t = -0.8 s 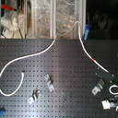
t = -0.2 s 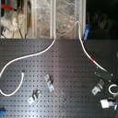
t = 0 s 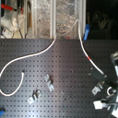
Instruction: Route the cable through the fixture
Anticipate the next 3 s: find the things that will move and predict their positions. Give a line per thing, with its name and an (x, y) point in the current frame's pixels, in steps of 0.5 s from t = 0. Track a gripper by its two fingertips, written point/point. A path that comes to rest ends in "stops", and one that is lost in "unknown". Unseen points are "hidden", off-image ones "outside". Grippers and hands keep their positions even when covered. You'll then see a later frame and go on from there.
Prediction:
white cable with red mark: (52, 59) (51, 59) (50, 58) (50, 57) stops
robot's right gripper: (109, 85)/(110, 84) (99, 87)/(99, 86) (95, 87)/(95, 86) (94, 86)/(95, 85) (94, 85)/(95, 85) (97, 84)/(97, 83) (93, 81)/(94, 80)

